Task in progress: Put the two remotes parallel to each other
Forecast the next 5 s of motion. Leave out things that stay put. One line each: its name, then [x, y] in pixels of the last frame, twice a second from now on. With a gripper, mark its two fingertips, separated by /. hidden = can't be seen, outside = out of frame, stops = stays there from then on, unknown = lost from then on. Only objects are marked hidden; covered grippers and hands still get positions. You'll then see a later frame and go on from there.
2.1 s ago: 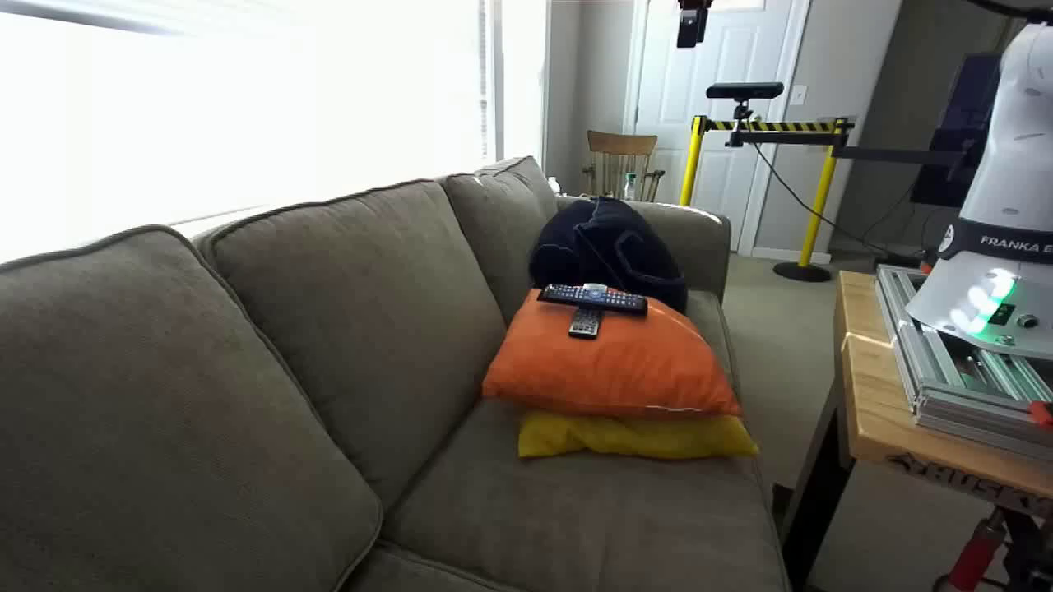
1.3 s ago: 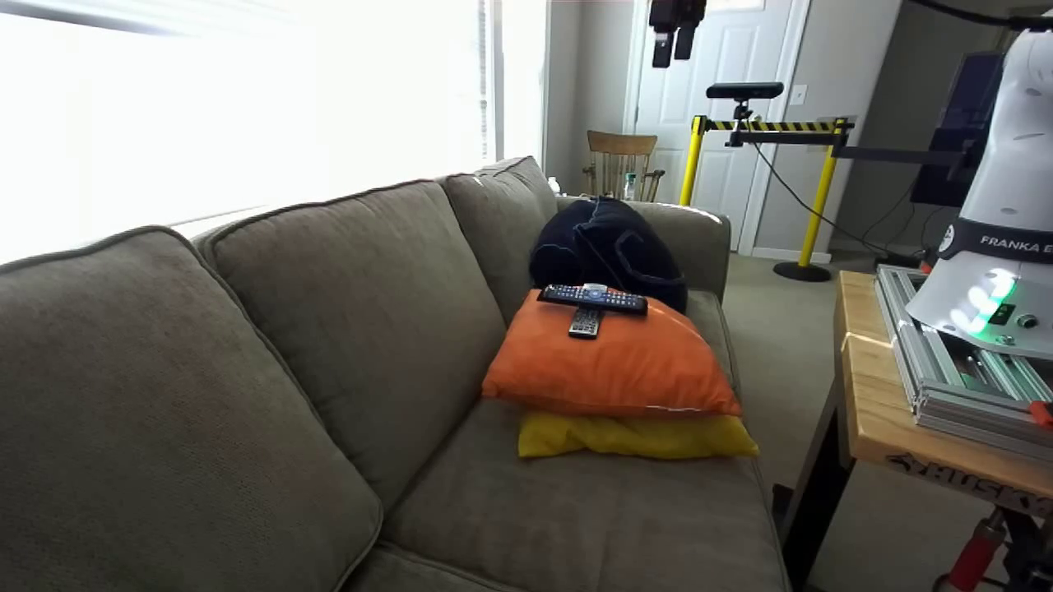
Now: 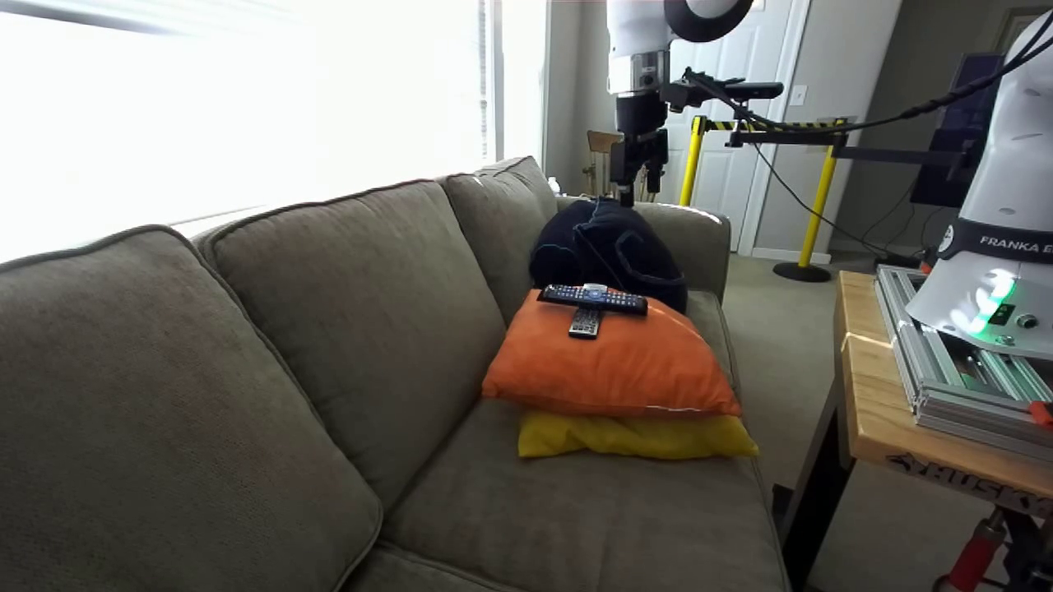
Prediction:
gripper: [652, 192]/[628, 205] [627, 196]/[609, 205] [622, 218]/[620, 226] [627, 227]/[628, 239] [629, 250]/[625, 264] [633, 273]/[630, 287] [633, 277]/[629, 292] [632, 277]/[629, 292] [625, 280]/[621, 297] [611, 295]/[607, 312] [600, 300]/[596, 309]

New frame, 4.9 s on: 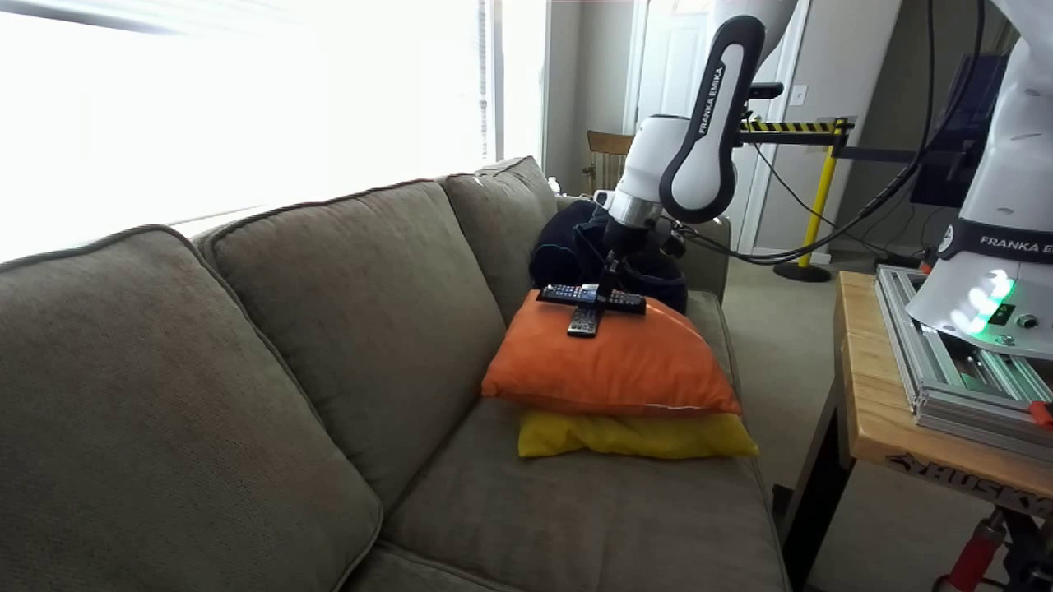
long black remote: [591, 298] [588, 291] [591, 265] [592, 255] [592, 253] [590, 260] [585, 270] [579, 281] [578, 286] [582, 286] [586, 288]
gripper: [600, 300]/[597, 310] [596, 294]/[593, 303] [598, 269]/[600, 278] [598, 253]/[609, 261] [597, 254]/[608, 262] [592, 261]/[608, 269] [590, 266]/[610, 272] [580, 277]/[602, 281] stops

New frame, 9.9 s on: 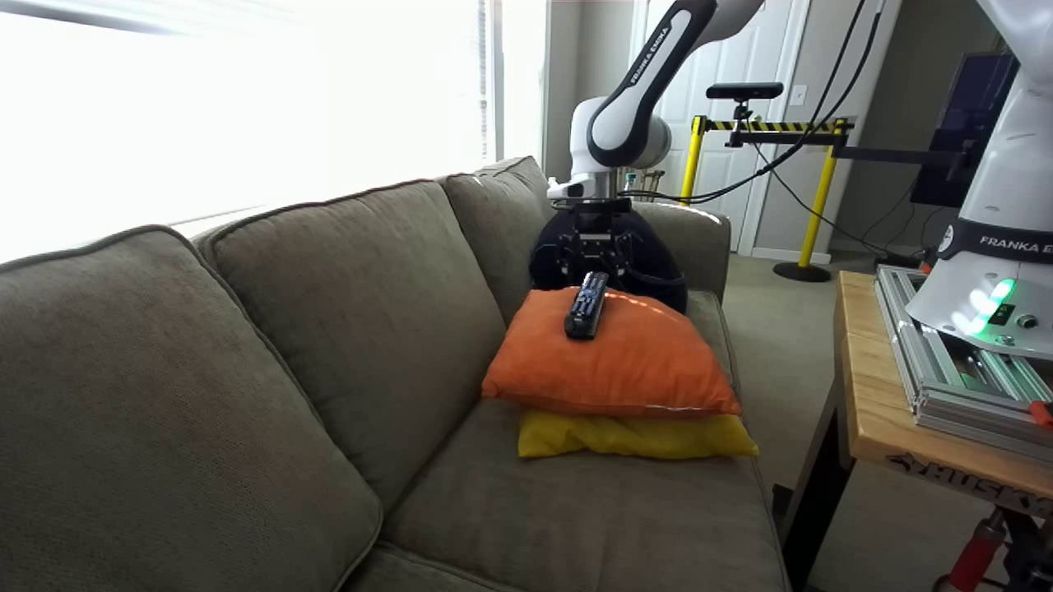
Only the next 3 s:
gripper: [573, 286]/[614, 287] [572, 278]/[615, 276] [558, 218]/[594, 218] [565, 178]/[587, 186] [598, 167]/[607, 165] [604, 150]/[604, 144] [609, 140]/[617, 136]

